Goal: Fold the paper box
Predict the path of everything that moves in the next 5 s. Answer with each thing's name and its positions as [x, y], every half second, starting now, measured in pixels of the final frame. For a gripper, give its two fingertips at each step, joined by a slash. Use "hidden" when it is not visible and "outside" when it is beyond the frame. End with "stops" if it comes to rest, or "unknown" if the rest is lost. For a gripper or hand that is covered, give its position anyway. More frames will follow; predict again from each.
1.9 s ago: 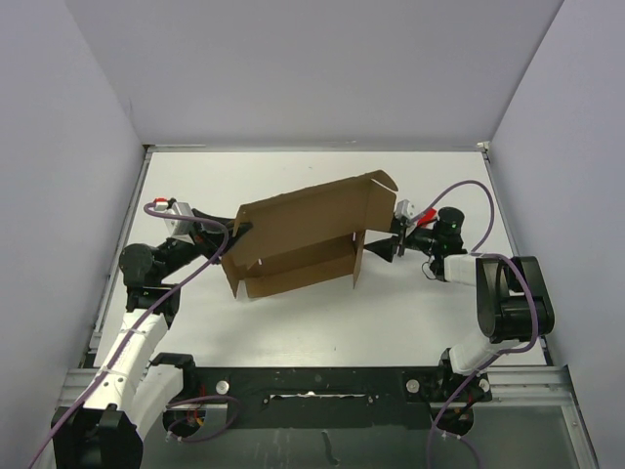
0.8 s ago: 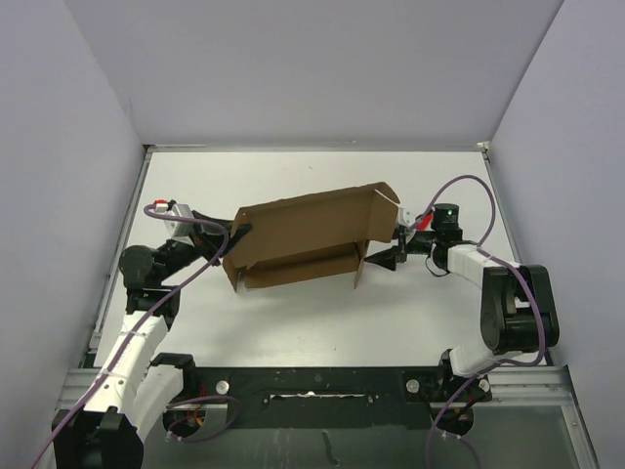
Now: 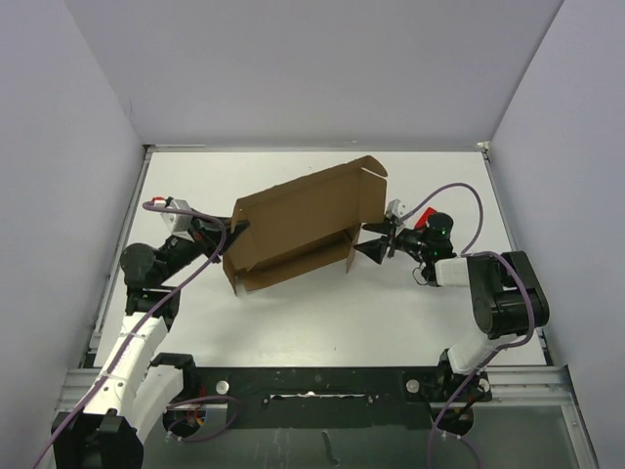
brown cardboard box: [301, 226] [299, 223] [297, 218] [298, 214] [295, 212] [292, 210] [304, 241] [313, 262] stops
robot's left gripper: [247, 219]/[248, 220] [247, 218]/[249, 219] [247, 214]/[249, 215] [247, 211]/[248, 212] [247, 209]/[248, 210] [236, 205]/[237, 206] [241, 231]/[242, 231] [252, 236]/[253, 236] stops
robot's right gripper: [354, 245]/[362, 227] [349, 242]/[356, 226] [346, 234]/[350, 225] [345, 230]/[348, 223] [345, 227]/[347, 223] [354, 217]/[356, 214] [370, 246]/[372, 244] [373, 255]/[374, 253] [373, 261]/[376, 256] [375, 259]/[377, 257] [377, 260]/[382, 253]

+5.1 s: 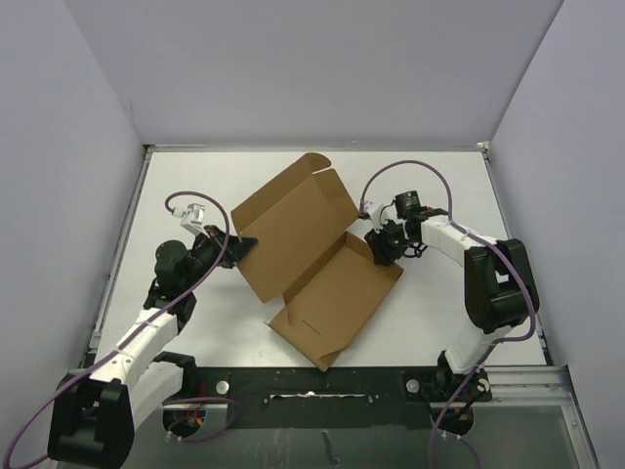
brown cardboard box: [314, 261] [314, 257] [316, 242] [321, 239] [325, 236] [325, 236] [325, 236] [325, 236] [325, 236] [321, 237] [316, 237]
robot's left gripper: [255, 238]/[256, 238] [258, 238]/[259, 238] [263, 213]/[264, 213] [246, 195]/[264, 194] [207, 230]/[225, 225] [228, 273]/[240, 264] [243, 261]/[258, 254] [269, 240]/[287, 237] [275, 239]/[292, 238] [269, 240]/[284, 239] [262, 244]/[275, 245]
robot's right gripper: [377, 262]/[383, 254] [377, 255]/[379, 254] [386, 252]/[397, 241] [394, 244]/[404, 232] [397, 242]/[407, 227] [382, 223]/[393, 208] [384, 238]/[395, 229] [386, 244]/[396, 237] [383, 247]/[392, 240] [380, 252]/[388, 245] [375, 254]/[383, 247]

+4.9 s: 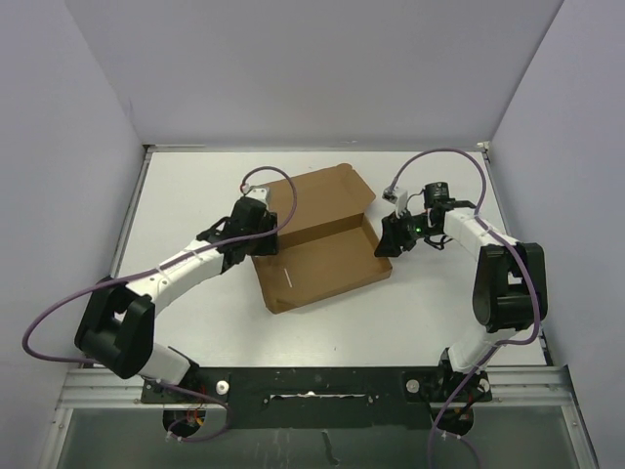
robot's left gripper: [263, 244]/[276, 244] [253, 243]/[267, 242] [246, 265]/[260, 258] [256, 278]/[262, 275] [262, 262]/[264, 261] [278, 248]/[280, 248] [280, 249]/[287, 247] [263, 257]/[278, 252] [224, 270]/[234, 264] [244, 280]/[252, 274] [255, 273]/[263, 268]

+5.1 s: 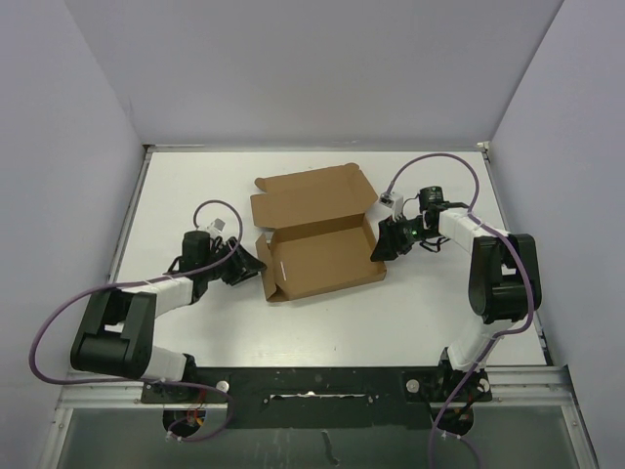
robot's left gripper: [257, 271]/[265, 265] [261, 268]/[269, 262] [262, 267]/[268, 262] [264, 265]/[269, 260] [268, 261]/[273, 256] [276, 261]/[277, 261] [264, 258]/[267, 256] [236, 277]/[242, 271] [253, 279]/[259, 273] [263, 271]/[268, 264] [268, 265]/[273, 258]

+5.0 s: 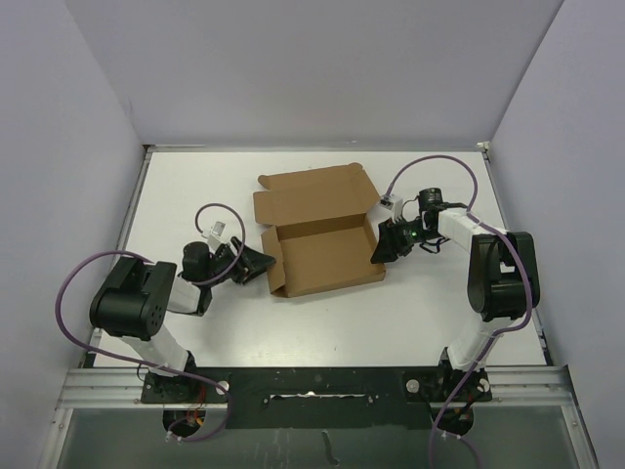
robot's left gripper: [269, 266]/[274, 259] [273, 263]/[281, 255] [275, 264]/[287, 255] [274, 265]/[289, 258] [270, 266]/[282, 261] [270, 262]/[287, 257] [272, 263]/[290, 255] [271, 261]/[287, 252] [271, 251]/[287, 241] [270, 251]/[284, 244] [274, 250]/[279, 248]

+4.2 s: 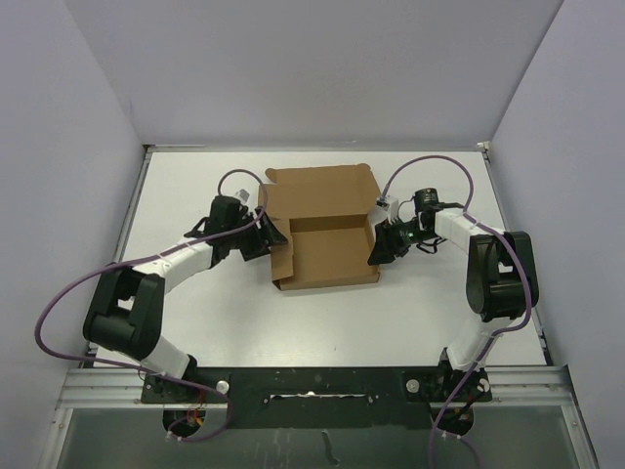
robot's left gripper: [270, 250]/[286, 241] [274, 250]/[284, 246] [273, 249]/[278, 248] [273, 246]/[275, 246] [271, 252]/[277, 252] [272, 254]/[274, 254] [269, 249]/[278, 249] [254, 234]/[286, 235] [219, 242]/[248, 239] [205, 253]/[237, 252] [199, 252]/[231, 250]
robot's right gripper: [369, 263]/[376, 257] [368, 263]/[375, 257] [368, 263]/[375, 257] [367, 264]/[374, 258] [367, 264]/[374, 258] [367, 264]/[373, 258] [367, 264]/[375, 257] [388, 249]/[397, 239] [413, 221]/[428, 212] [414, 217]/[439, 216] [416, 220]/[439, 222]

